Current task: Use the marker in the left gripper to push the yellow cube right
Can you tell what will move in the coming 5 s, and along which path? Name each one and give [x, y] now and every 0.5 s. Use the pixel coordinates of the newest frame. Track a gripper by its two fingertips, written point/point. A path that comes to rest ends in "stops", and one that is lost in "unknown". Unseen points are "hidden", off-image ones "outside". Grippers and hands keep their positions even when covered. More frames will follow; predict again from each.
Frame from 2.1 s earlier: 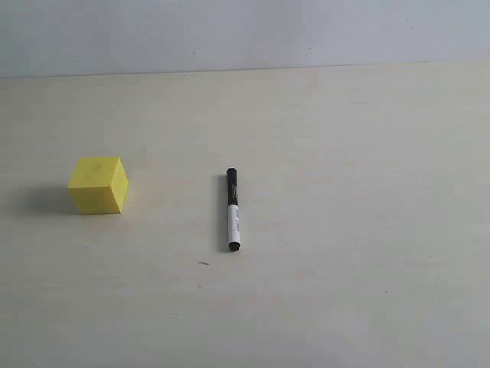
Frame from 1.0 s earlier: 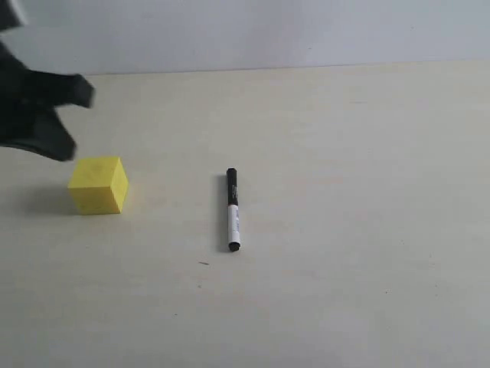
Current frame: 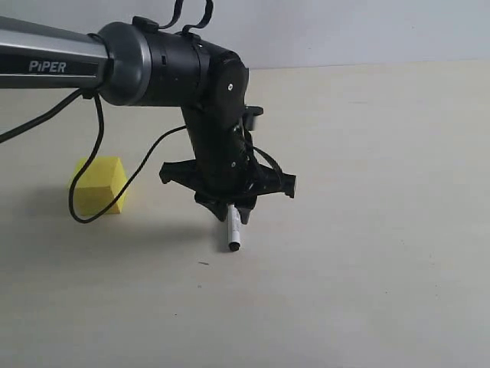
yellow cube: [98, 186] [98, 186] [98, 186] [98, 186] [98, 186] [98, 186] [98, 186] [98, 186] [98, 186] [98, 186] [142, 186]
black and white marker: [234, 209] [234, 209] [234, 209] [234, 209] [233, 209] [201, 100] hidden [1, 148] [5, 176] [11, 189] [63, 190]
robot's left gripper: [225, 218]/[248, 221] [221, 217]/[253, 220] [221, 224]/[253, 226] [218, 229]/[249, 233] [224, 230]/[238, 233] [181, 122]/[197, 128] outside outside outside outside [33, 188]/[30, 200]

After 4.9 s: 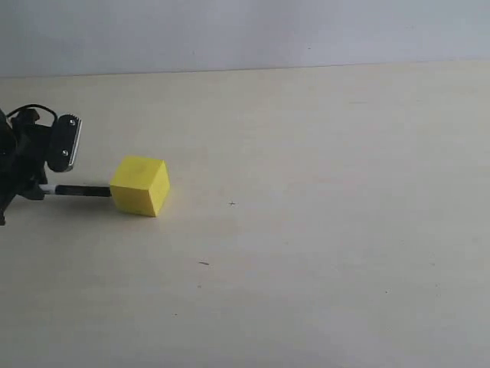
yellow cube: [140, 186] [149, 187] [167, 188] [192, 188] [208, 187] [217, 186] [226, 185] stops
black and white marker: [59, 190] [78, 189] [88, 194] [107, 192] [122, 191] [133, 191] [143, 192] [123, 184] [114, 182] stops
robot's left gripper: [42, 185]/[38, 197] [65, 185]/[61, 197] [60, 194]/[56, 207] [102, 192]/[98, 205] [131, 180]/[128, 193] [128, 186]/[124, 199] [133, 188]/[129, 201] [109, 183]/[108, 196] [98, 182]/[97, 195] stops

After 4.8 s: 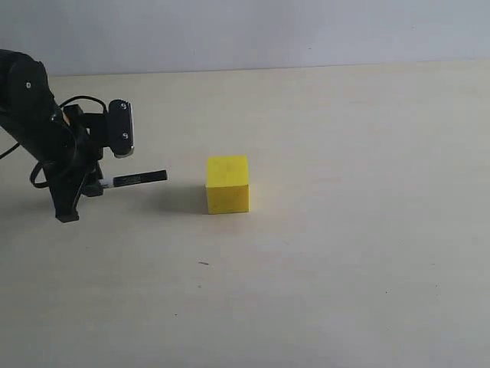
yellow cube: [227, 185] [227, 185] [227, 185] [227, 185] [258, 185] [258, 185] [291, 186] [323, 187] [338, 189] [344, 191] [349, 190]
black and white marker: [115, 182] [114, 182] [109, 180] [148, 178] [185, 195] [178, 189] [213, 184] [248, 179] [258, 188] [257, 194] [256, 195]
robot's left gripper: [98, 183]/[98, 195] [99, 182]/[99, 195] [92, 180]/[91, 192] [131, 175]/[130, 188] [168, 189]/[165, 201] [166, 186]/[164, 198] [187, 176]/[185, 189] [223, 176]/[221, 189] [229, 180]/[228, 192] [224, 190]/[222, 203] [257, 186]/[255, 199]

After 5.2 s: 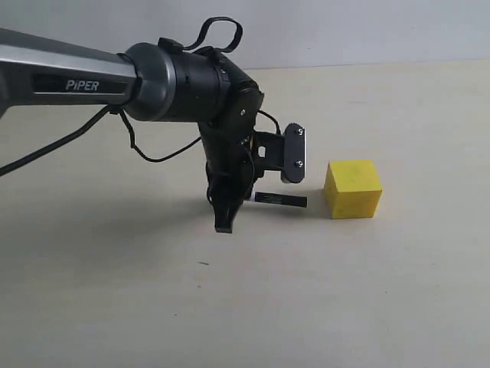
yellow cube: [353, 189] [364, 190] [372, 188] [380, 186] stops
black and white marker: [256, 197] [290, 204] [301, 199] [311, 193] [298, 190] [269, 188] [240, 186] [235, 191] [233, 195] stops
robot's left gripper: [241, 193]/[239, 206] [271, 197]/[269, 211] [281, 176]/[281, 189] [276, 185]/[276, 198] [263, 188]/[264, 201] [196, 170]/[210, 174] [236, 210]/[251, 209] [231, 209]/[246, 208] [223, 218]/[249, 216] [238, 179]/[268, 190] [175, 163]/[176, 163]

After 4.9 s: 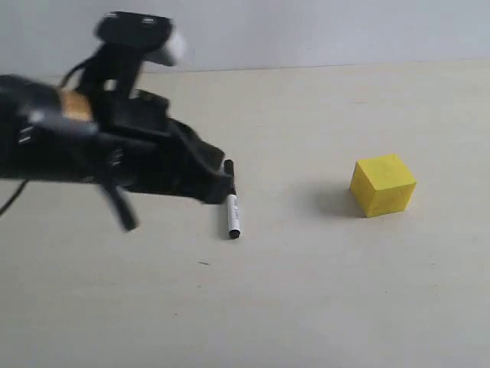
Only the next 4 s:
robot's left gripper: [220, 160]/[220, 160] outside outside outside outside outside outside stops

